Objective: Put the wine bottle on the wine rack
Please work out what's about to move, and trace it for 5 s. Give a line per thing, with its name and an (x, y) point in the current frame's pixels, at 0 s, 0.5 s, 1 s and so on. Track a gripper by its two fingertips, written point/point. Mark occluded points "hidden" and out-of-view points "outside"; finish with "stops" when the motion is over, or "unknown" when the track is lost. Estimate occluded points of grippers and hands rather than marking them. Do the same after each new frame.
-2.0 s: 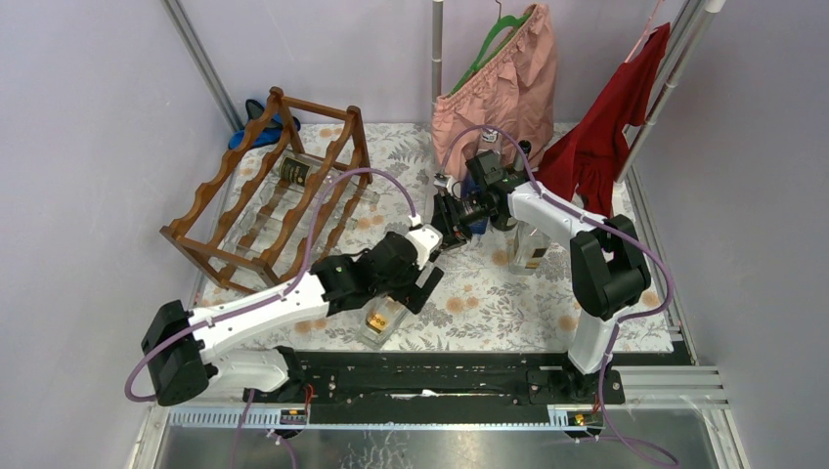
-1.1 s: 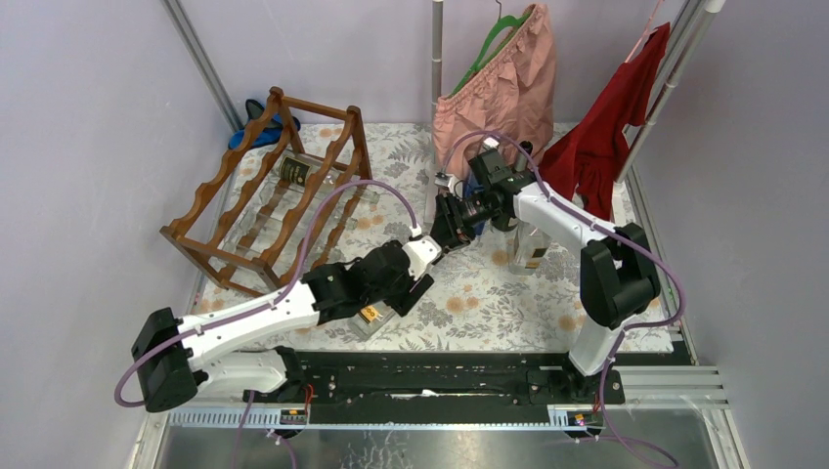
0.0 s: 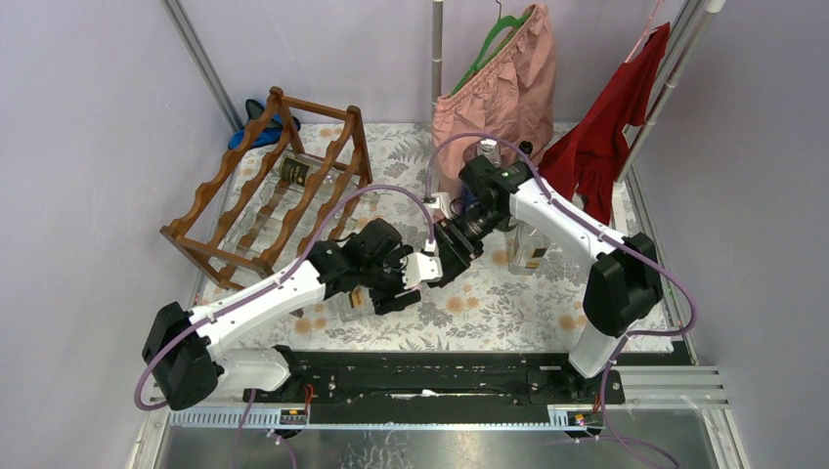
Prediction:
robot's left gripper: (400, 281)/(404, 309) (401, 282)/(403, 310) (401, 280)/(401, 309) (399, 279)/(399, 308) (394, 274)/(395, 302) (394, 274)/(395, 302) (394, 274)/(395, 302) (393, 275)/(395, 302) (390, 272)/(393, 302) (392, 251)/(398, 291) (387, 212)/(402, 256)
robot's right gripper: (439, 285)/(447, 276) (435, 292)/(442, 286) (434, 298)/(440, 295) (423, 292)/(431, 286) (419, 296)/(429, 290) (413, 289)/(421, 285) (414, 287)/(421, 284) (413, 288)/(419, 285) (411, 287)/(416, 285) (414, 292)/(419, 290) (407, 279)/(413, 278)

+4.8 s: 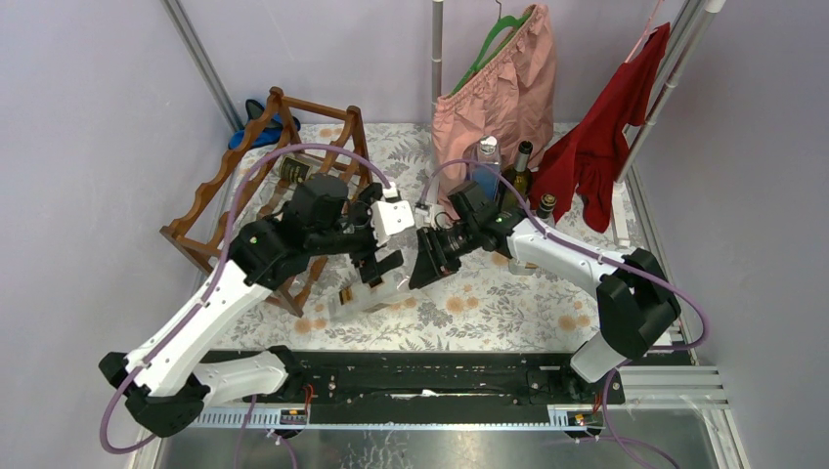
clear glass bottle: (368, 290) (360, 276) (351, 261) (343, 257) (336, 253) (325, 249) (310, 250) (293, 250) (285, 248) (275, 245) (268, 244)
robot's left gripper: (392, 221)/(404, 265) (374, 186)/(398, 229) (353, 164)/(388, 203) (345, 160)/(384, 196) (345, 160)/(384, 196) (346, 160)/(384, 196) (343, 161)/(381, 199) (343, 164)/(380, 203) (346, 165)/(383, 203) stops
robot's right gripper: (410, 285)/(416, 284) (407, 273)/(411, 273) (401, 260)/(405, 261) (393, 250)/(397, 252) (382, 251)/(386, 254) (369, 248)/(373, 251) (348, 261)/(352, 264) (332, 260)/(335, 264) (319, 258)/(322, 261) (309, 253)/(313, 256) (299, 256)/(302, 259)

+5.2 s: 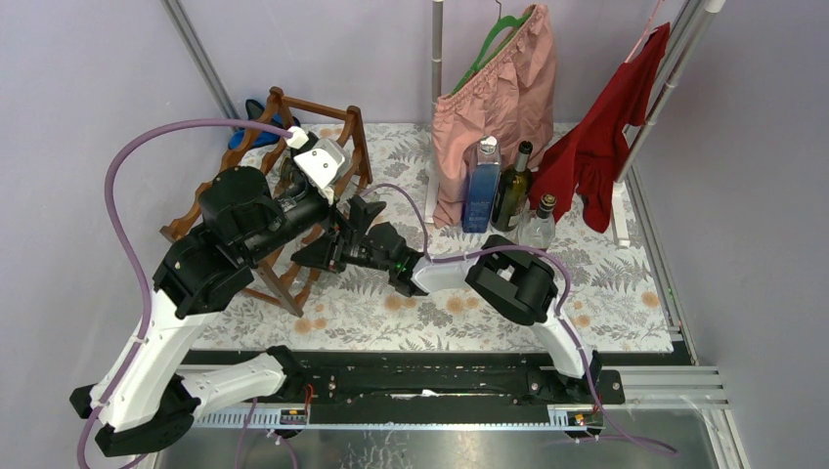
robot's left gripper: (352, 164)/(388, 202) (356, 165)/(391, 203) (357, 165)/(393, 203) (362, 165)/(397, 203) (362, 163)/(398, 201) (362, 163)/(398, 200) (363, 163)/(398, 201) (358, 155)/(394, 194) (358, 155)/(394, 195) (358, 155)/(394, 195) (335, 158)/(379, 183)
robot's right gripper: (292, 257)/(296, 259) (289, 259)/(293, 261) (287, 257)/(291, 259) (291, 256)/(295, 258) (299, 253)/(303, 255) (305, 234)/(309, 237) (297, 240)/(302, 242) (289, 245)/(293, 248) (284, 254)/(289, 256) (278, 253)/(284, 255) (275, 257)/(284, 260)

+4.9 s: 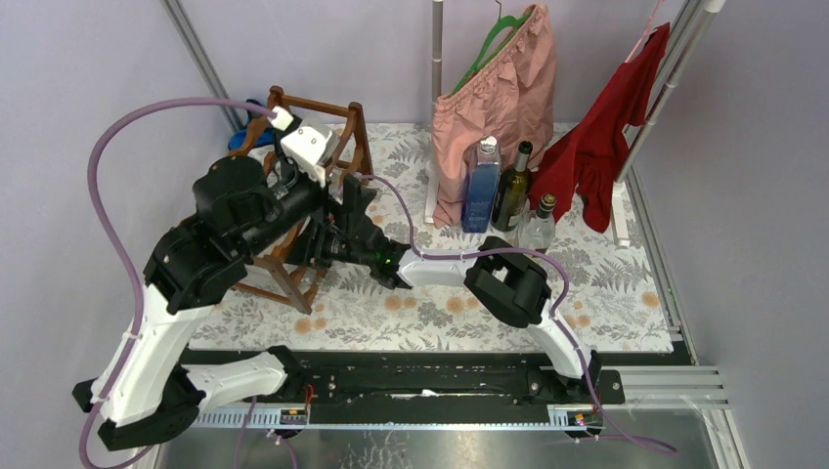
robot's left gripper: (337, 160)/(380, 189) (316, 171)/(355, 178) (301, 197)/(310, 197) (256, 219)/(269, 215) (248, 228)/(274, 222) (254, 230)/(282, 227) (253, 231)/(279, 229) (252, 230)/(278, 228) (252, 229)/(277, 228) (252, 225)/(280, 222) (247, 203)/(277, 196)

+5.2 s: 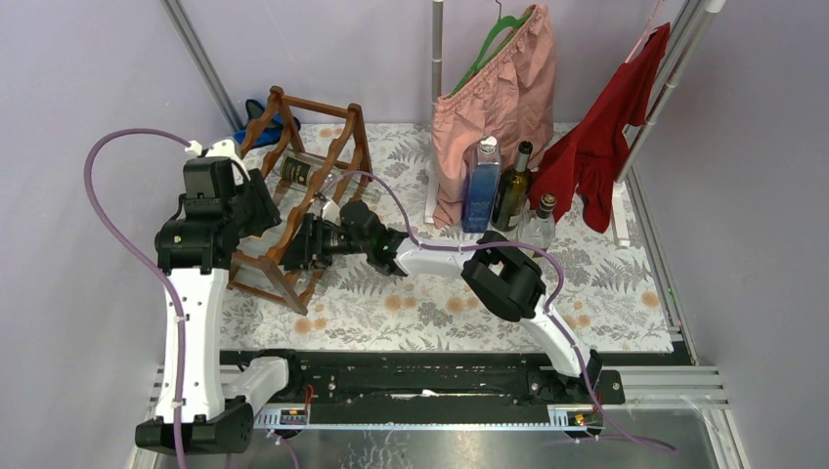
robot's left gripper: (256, 217)/(278, 210) (284, 222)/(302, 217) (296, 229)/(313, 224) (299, 231)/(311, 230) (296, 239)/(296, 239) (310, 248)/(312, 248) (353, 251)/(357, 254) (330, 259)/(333, 264) (315, 267)/(320, 273) (307, 266)/(316, 276) (308, 262)/(314, 269)

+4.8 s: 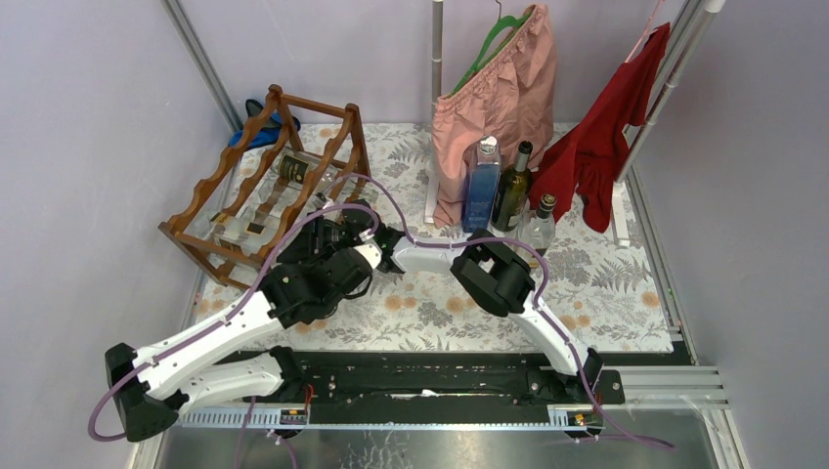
robot's left gripper: (308, 262)/(315, 271) (312, 254)/(319, 262) (305, 245)/(320, 261) (305, 247)/(319, 262) (307, 245)/(317, 257) (306, 247)/(316, 257) (298, 248)/(305, 256) (300, 246)/(309, 256) (301, 247)/(316, 262) stops

